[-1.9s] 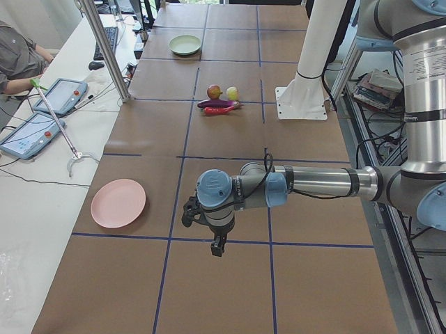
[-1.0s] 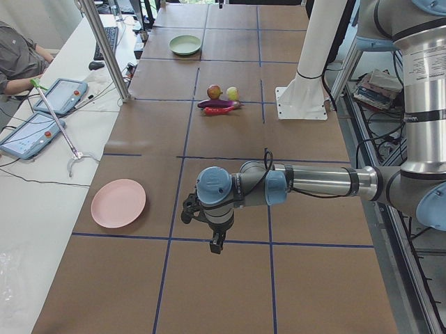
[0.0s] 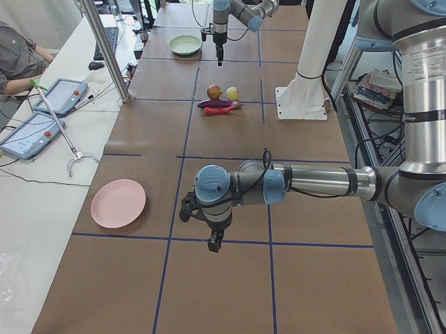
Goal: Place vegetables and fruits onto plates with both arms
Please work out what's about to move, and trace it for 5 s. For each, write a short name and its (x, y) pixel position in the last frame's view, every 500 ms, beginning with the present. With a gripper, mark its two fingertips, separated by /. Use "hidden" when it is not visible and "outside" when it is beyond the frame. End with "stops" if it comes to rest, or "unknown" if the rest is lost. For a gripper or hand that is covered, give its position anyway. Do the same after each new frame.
yellow-green peach: (232, 93) (232, 93) (232, 93) (232, 93) (222, 84) (208, 67) (191, 42) (186, 40) (186, 41) (190, 41) (192, 41)
robot's left gripper: (218, 246)/(226, 221) (218, 246)/(226, 221) (218, 246)/(226, 221) (218, 246)/(226, 221) (218, 246)/(226, 221) (217, 244)/(225, 219) (217, 243)/(225, 218) (216, 243)/(225, 218) (216, 242)/(225, 217) (206, 235)/(217, 212) (179, 216)/(194, 195)
robot's right gripper: (220, 67)/(219, 59) (224, 87)/(224, 78) (229, 95)/(228, 84) (233, 99)/(231, 88) (228, 94)/(227, 85) (205, 69)/(206, 61) (192, 44)/(190, 37) (185, 42)/(182, 36) (190, 43)/(188, 37) (190, 36)/(189, 30) (191, 23)/(190, 17)

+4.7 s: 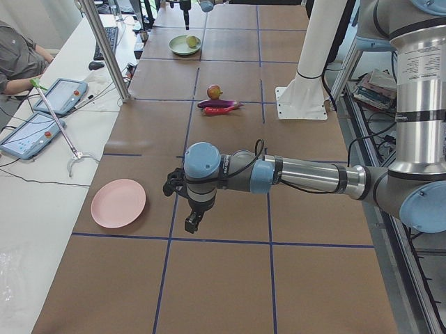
red chili pepper: (218, 110) hidden hidden hidden (218, 110) (218, 110) (218, 110) (218, 110) (218, 111) (196, 117) (174, 123)
robot's left gripper: (194, 229)/(207, 206) (176, 201)/(188, 181) (181, 153)/(189, 136) (204, 116)/(208, 100) (221, 103)/(222, 90) (224, 111)/(225, 100) (222, 113)/(223, 106) (222, 114)/(222, 109) (222, 114)/(222, 110) (216, 112)/(216, 109) (185, 120)/(185, 117)
robot's right gripper: (189, 30)/(188, 24) (195, 18)/(194, 13) (214, 8)/(214, 3) (224, 7)/(223, 1) stops

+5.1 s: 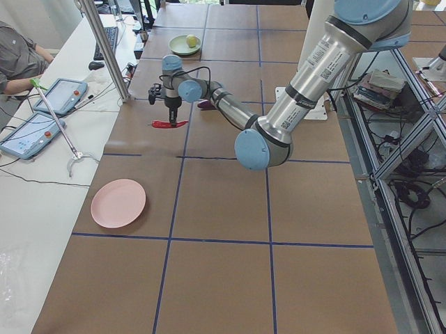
red chili pepper: (169, 125) (153, 153) (137, 181) (122, 210) (115, 214) stops
red-orange pomegranate: hidden hidden hidden (214, 92) (214, 92) (214, 92) (214, 92) (214, 92) (214, 92) (206, 81) (195, 66)
robot's left gripper: (175, 126)/(175, 123) (135, 174)/(137, 170) (120, 203)/(122, 199) (115, 203)/(125, 190) (126, 193)/(136, 178) (129, 187)/(139, 171) (130, 186)/(140, 170) (130, 185)/(139, 169) (131, 185)/(140, 169) (131, 185)/(141, 168) (134, 182)/(143, 166)
robot's right gripper: (224, 6)/(222, 1) (224, 6)/(222, 1) (224, 6)/(222, 1) (222, 6)/(220, 1) (212, 18)/(210, 13) (209, 51)/(208, 44) (205, 77)/(206, 68) (207, 88)/(208, 78) (211, 96)/(211, 86) (212, 97)/(213, 88) (197, 84)/(198, 76)

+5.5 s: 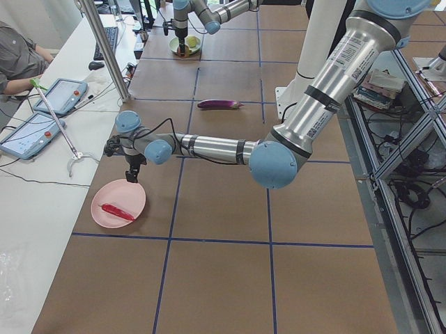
purple eggplant: (219, 104) (219, 104) (219, 104) (219, 104) (219, 104) (219, 104) (219, 104) (209, 111) (182, 130) (155, 149) (135, 166)
robot's left gripper: (136, 182)/(144, 165) (136, 182)/(144, 165) (136, 180)/(144, 163) (150, 158)/(156, 142) (174, 131)/(178, 116) (191, 113)/(193, 99) (210, 107)/(211, 96) (217, 108)/(218, 101) (203, 109)/(204, 105) (162, 135)/(163, 130) (127, 179)/(131, 174)
robot's right gripper: (183, 56)/(182, 48) (181, 46)/(179, 39) (181, 43)/(179, 35) (181, 23)/(180, 17) (205, 13)/(205, 7) (226, 8)/(225, 2) stops

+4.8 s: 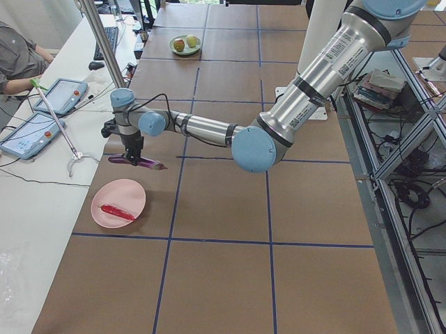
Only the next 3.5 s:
purple eggplant: (137, 161) (131, 177) (125, 191) (124, 192) (123, 194) (123, 196) (122, 197) (121, 199)
robot's left gripper: (136, 165)/(139, 160) (118, 193)/(123, 188) (115, 193)/(127, 179) (121, 200)/(132, 181) (131, 204)/(143, 184) (165, 221)/(176, 198) (201, 250)/(208, 224) (207, 253)/(212, 226)
robot's right gripper: (228, 7)/(227, 2) (228, 7)/(227, 1) (228, 7)/(227, 1) (228, 7)/(227, 1) (228, 7)/(227, 2) (229, 7)/(228, 2) (234, 3)/outside (237, 2)/outside

